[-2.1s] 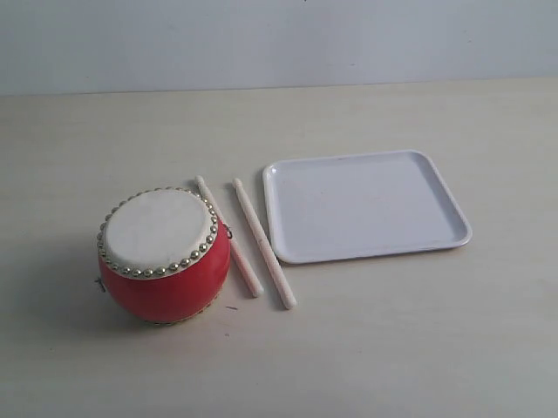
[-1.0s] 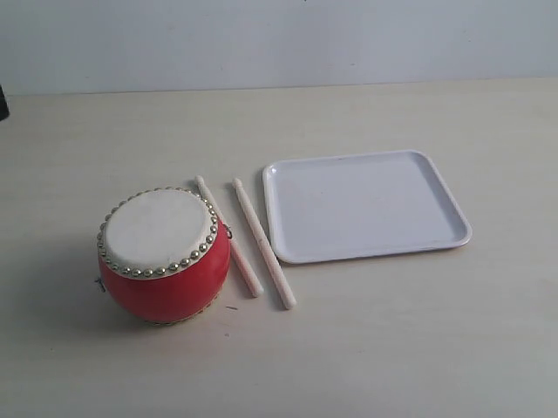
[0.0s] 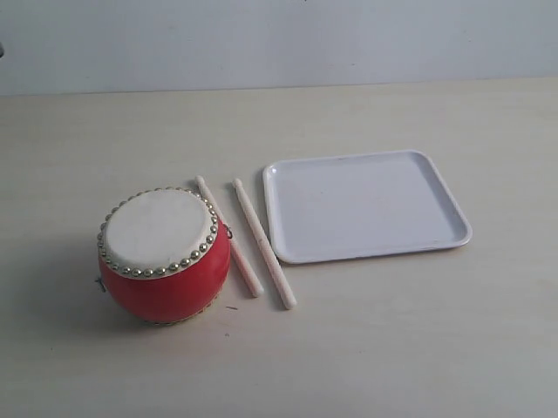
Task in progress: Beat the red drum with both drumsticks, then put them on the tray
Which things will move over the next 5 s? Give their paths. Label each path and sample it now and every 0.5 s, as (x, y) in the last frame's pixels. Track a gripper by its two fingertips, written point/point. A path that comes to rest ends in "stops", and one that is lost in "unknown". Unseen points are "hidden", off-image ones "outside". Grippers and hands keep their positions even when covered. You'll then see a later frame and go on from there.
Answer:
robot's left gripper: (0, 38)/(1, 38) outside (152, 29)/(152, 29) (216, 49)/(217, 49) (280, 126)/(281, 126) (307, 196)/(307, 196) (233, 166)/(233, 166) (242, 180)/(243, 180) (271, 221)/(271, 221) (309, 254)/(309, 254) (292, 295)/(292, 294)

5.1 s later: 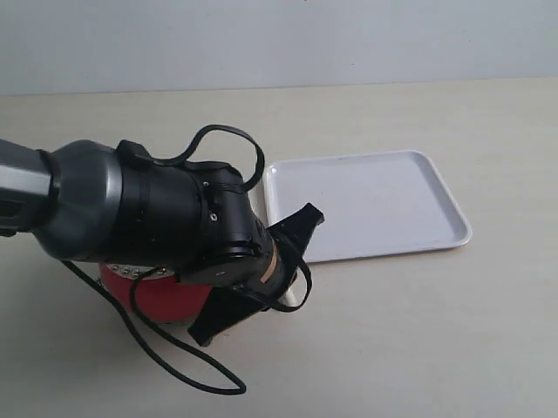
red drum: (164, 255) (162, 253) (152, 242) (144, 233) stops
wooden drumstick: hidden hidden (229, 237) (229, 237) (230, 236) (232, 233) (230, 226) hidden hidden hidden (100, 38)
robot's left gripper: (282, 291)/(282, 290) (248, 290)/(273, 268) (226, 282)/(252, 263) (225, 262)/(250, 245) (236, 263)/(261, 246) (237, 261)/(249, 253) (242, 250)/(254, 243) (239, 197)/(253, 191) (207, 110)/(225, 103) (177, 76)/(197, 67) (86, 34)/(108, 21)

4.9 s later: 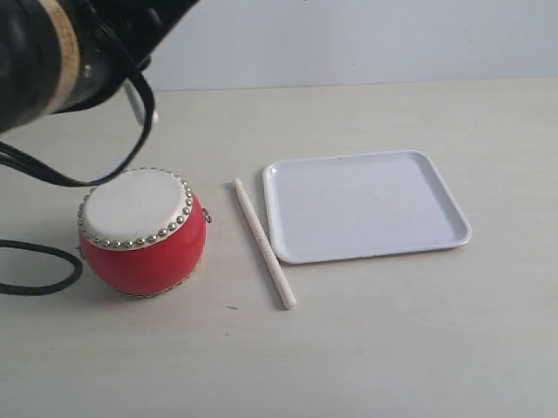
wooden drumstick: (117, 36) (33, 50) (82, 68) hidden hidden hidden hidden hidden hidden hidden hidden
robot's left gripper: (106, 45)/(128, 33) (24, 60)/(46, 47) (73, 73)/(95, 70) (27, 58)/(46, 58) outside stops
robot's right gripper: outside outside outside outside outside outside outside outside outside (383, 110)/(384, 110) (317, 192)/(318, 192)

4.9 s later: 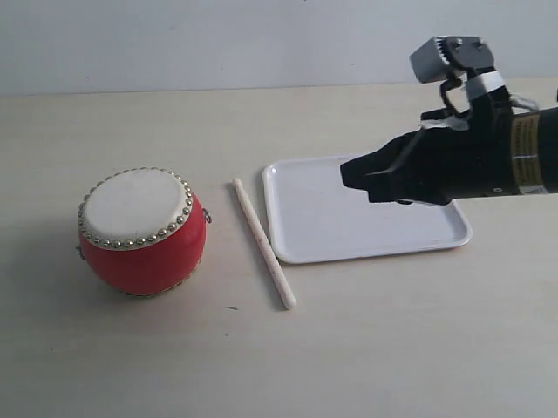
wooden drumstick: (264, 244) (264, 244) (264, 244) (264, 244) (262, 246) (252, 257) (254, 256) (256, 255) (247, 252) (241, 241) (236, 222)
robot's right gripper: (339, 176)/(339, 176) (253, 230)/(254, 230) (219, 226)/(238, 220) (227, 223)/(246, 217) (235, 231)/(253, 225) (245, 234)/(264, 228) (249, 265)/(268, 259) (234, 264)/(253, 257) (235, 263)/(253, 257) (235, 266)/(247, 262) (224, 223)/(236, 219)

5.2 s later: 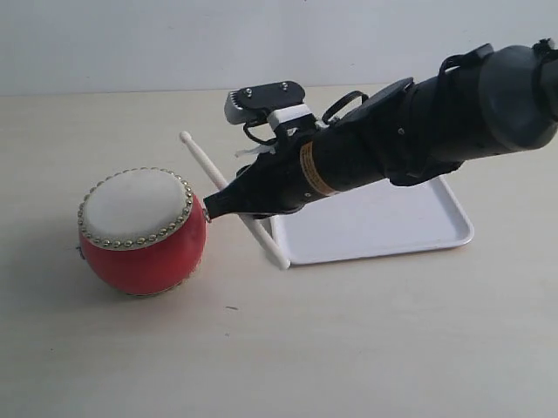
wooden drumstick: hidden (50, 92) (36, 44) hidden (11, 0) (11, 0) hidden hidden (4, 118) (12, 137) (23, 161)
wooden drumstick: (235, 200) (223, 137) (223, 110) (217, 116) (214, 118) (214, 118) (214, 118) (214, 118) (214, 118) (204, 125) (193, 134)
robot's left gripper: outside (17, 99)/(30, 102) (13, 7)/(28, 14) outside outside outside outside outside outside outside outside
robot's right gripper: (225, 204)/(237, 200) (211, 132)/(224, 127) (218, 118)/(230, 114) (209, 125)/(221, 121) (209, 126)/(221, 121) (208, 126)/(221, 121) (208, 127)/(220, 121) (208, 127)/(220, 121) (208, 127)/(220, 121) (193, 115)/(207, 112) (181, 153)/(193, 149)

